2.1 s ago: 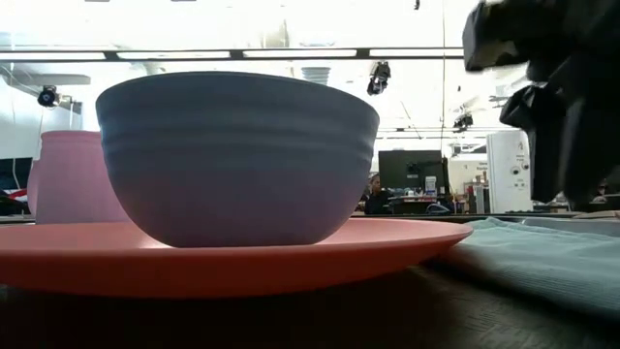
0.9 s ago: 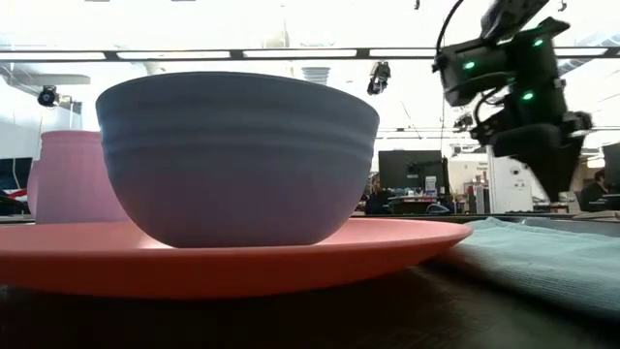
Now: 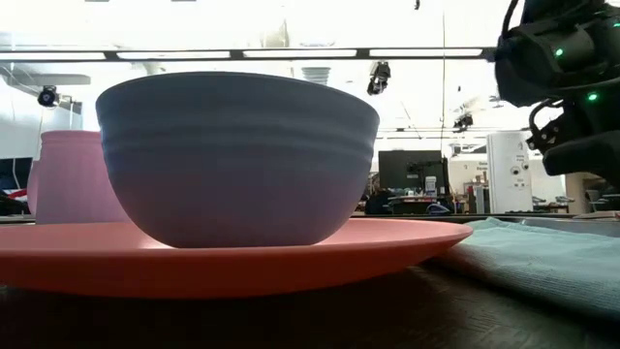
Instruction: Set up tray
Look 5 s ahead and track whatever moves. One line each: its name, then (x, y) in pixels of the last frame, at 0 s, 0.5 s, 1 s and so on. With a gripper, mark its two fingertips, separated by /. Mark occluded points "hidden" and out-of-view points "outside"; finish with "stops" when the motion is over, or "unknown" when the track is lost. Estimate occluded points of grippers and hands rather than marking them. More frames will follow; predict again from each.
robot's right gripper: outside outside outside outside outside outside (489, 100)/(490, 101) outside outside outside outside

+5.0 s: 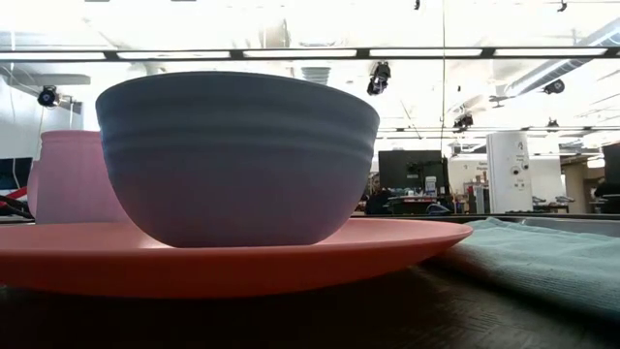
fork with pale green handle: hidden hidden hidden hidden hidden (407, 17) (426, 23) (429, 36) (415, 54) (411, 60) (396, 84)
robot's left gripper: outside outside outside outside outside outside (465, 2)/outside (439, 52)/(441, 48) (423, 81)/(426, 77) (423, 85)/(425, 81) (408, 105)/(411, 102)
robot's right gripper: outside outside outside outside outside outside/(434, 8) outside/(438, 27) (439, 33)/(454, 59) (427, 51)/(443, 75) (399, 76)/(415, 99) (396, 86)/(411, 107)

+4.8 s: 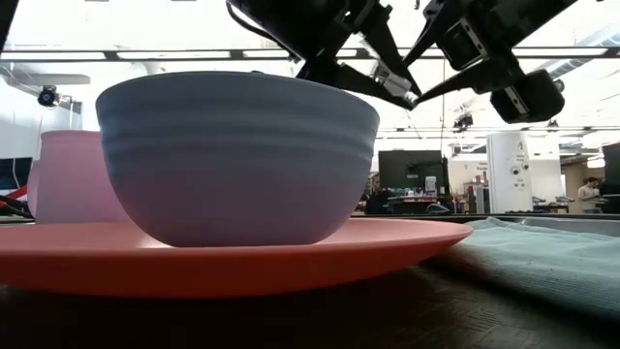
fork with pale green handle: (395, 84) (398, 84) (391, 99) (389, 102) (390, 100) (392, 102) (420, 122) (530, 113) (545, 175) (536, 205) (533, 216)
robot's left gripper: (410, 103)/(413, 99) (411, 102)/(414, 98) (403, 112)/(406, 109) (401, 114)/(404, 111) (403, 112)/(406, 109) (403, 112)/(406, 109) (400, 102)/(408, 93) (360, 26)/(369, 15) (345, 2)/outside (341, 8)/outside (339, 12)/(346, 1)
robot's right gripper: (394, 82)/(410, 104) (397, 97)/(411, 115) (392, 106)/(401, 118) (392, 109)/(398, 116) (387, 108)/(398, 123) (390, 112)/(393, 116) (402, 124)/(404, 126) (487, 115)/(490, 118) (494, 201)/(497, 204) (462, 219)/(465, 222) (461, 214)/(470, 221)

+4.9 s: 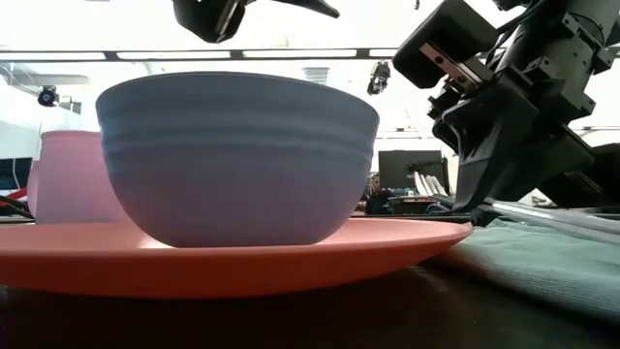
fork with pale green handle: (533, 213) (534, 231) (535, 243) stops
robot's right gripper: (462, 216)/(469, 221) (455, 204)/(478, 222) (507, 204)/(524, 218) (496, 134)/(504, 143) (526, 170)/(532, 170) (501, 199)/(505, 195) (491, 230)/(495, 220) (492, 237)/(494, 233) (495, 241)/(496, 240) (490, 232)/(491, 232) (496, 177)/(497, 177)

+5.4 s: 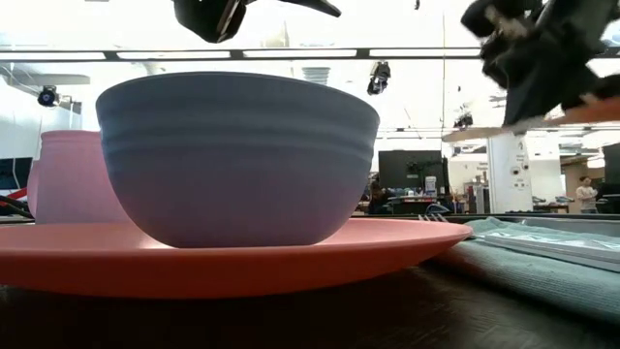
fork with pale green handle: (535, 243) (535, 243) (534, 244) (529, 247) (521, 249) stops
knife with orange handle: (544, 121) (551, 174) (555, 223) (551, 240) (548, 243) stops
robot's left gripper: (340, 11)/(348, 0) (329, 10)/outside (306, 10)/(311, 1) (299, 19)/(303, 10) (294, 24)/(299, 16) (294, 22)/(298, 14) (289, 20)/(293, 13) (299, 38)/(303, 32) (300, 38)/(304, 31) (301, 48)/(306, 42) (300, 49)/(304, 44)
robot's right gripper: (510, 133)/(511, 134) (508, 182)/(509, 183) (546, 215)/(547, 216) (512, 248)/(514, 248) (510, 235)/(526, 241) (512, 171)/(553, 187) outside outside outside outside outside

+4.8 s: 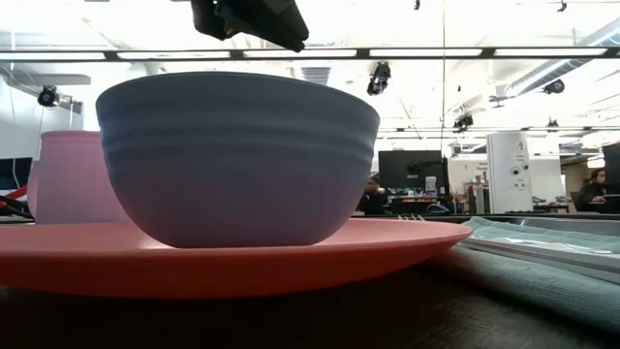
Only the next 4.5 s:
robot's left gripper: (301, 48)/(305, 43) (297, 53)/(301, 48) (295, 59)/(299, 55) (297, 60)/(301, 55) (297, 60)/(301, 55) (297, 60)/(301, 55) (297, 60)/(301, 54) (295, 60)/(299, 54) (290, 63)/(294, 58) (286, 67)/(290, 62)

